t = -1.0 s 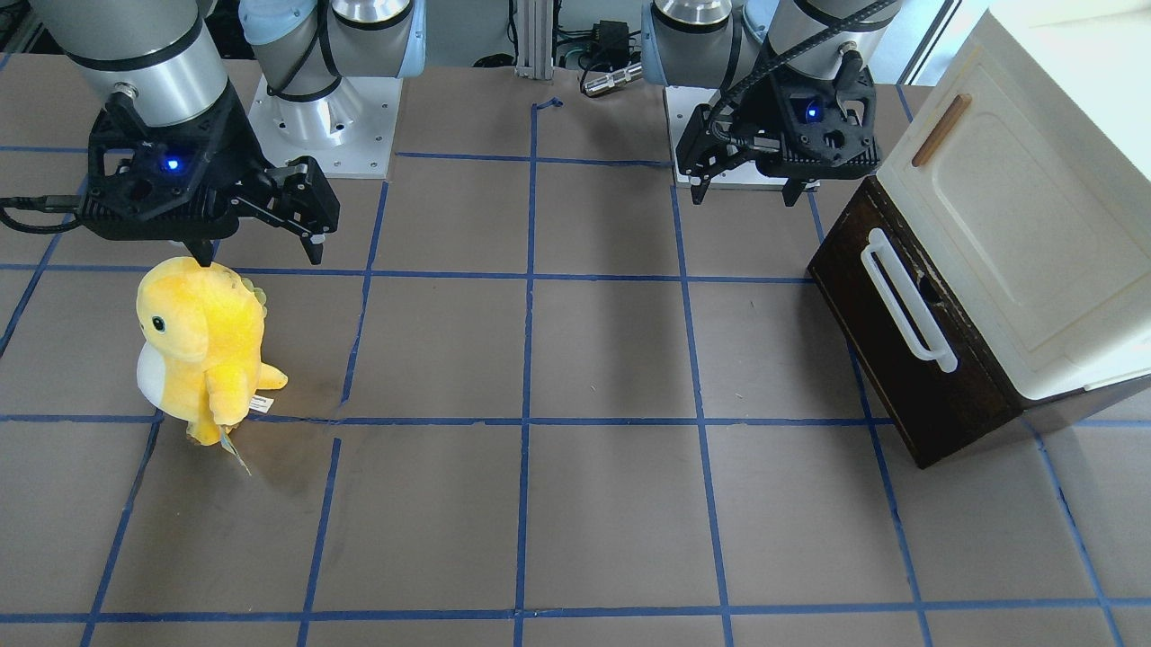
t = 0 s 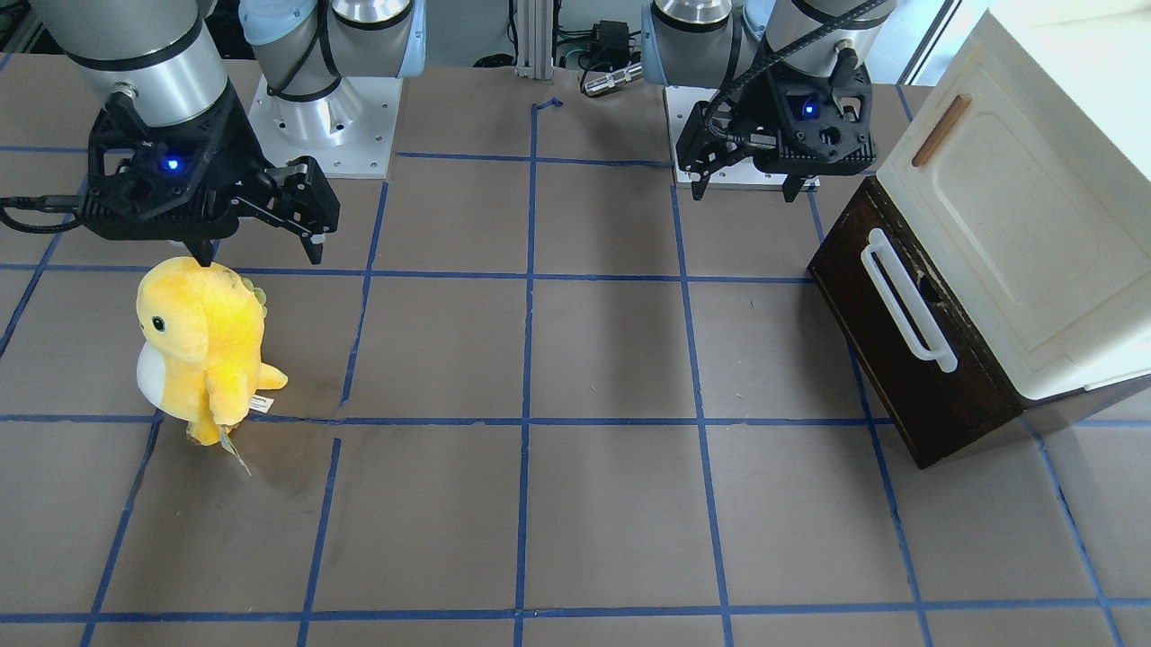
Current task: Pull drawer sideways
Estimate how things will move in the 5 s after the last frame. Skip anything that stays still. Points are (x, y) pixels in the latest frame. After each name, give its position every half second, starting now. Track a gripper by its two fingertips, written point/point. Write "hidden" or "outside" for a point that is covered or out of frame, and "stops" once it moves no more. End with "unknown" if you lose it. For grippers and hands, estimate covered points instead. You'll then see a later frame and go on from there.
dark brown drawer with white handle: (985, 304) (985, 304) (985, 304) (985, 304) (985, 304) (985, 304) (985, 304) (982, 304) (969, 306) (954, 310) (940, 312)
robot's left gripper: (783, 198)/(700, 198) (821, 223)/(740, 234) (844, 258)/(771, 279) (892, 273)/(829, 293) (907, 292)/(856, 308) (909, 303)/(882, 311) (923, 303)/(898, 311) (912, 305)/(899, 309) (901, 307)/(889, 311) (879, 313)/(867, 317) (857, 316)/(845, 320)

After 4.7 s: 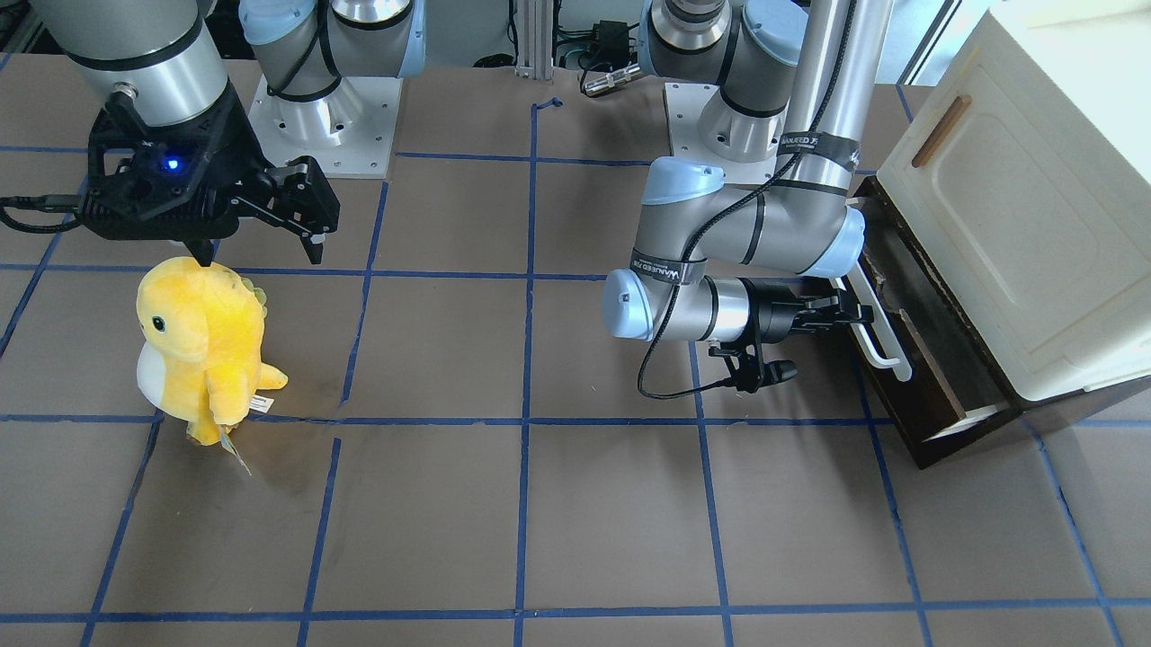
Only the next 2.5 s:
dark brown drawer with white handle: (948, 311) (936, 313) (924, 316) (912, 318) stops
robot's left gripper: (869, 315)/(857, 318) (849, 318)/(837, 321) (840, 318)/(828, 322) (842, 302)/(795, 318) (813, 264)/(744, 280) (771, 205)/(692, 217)

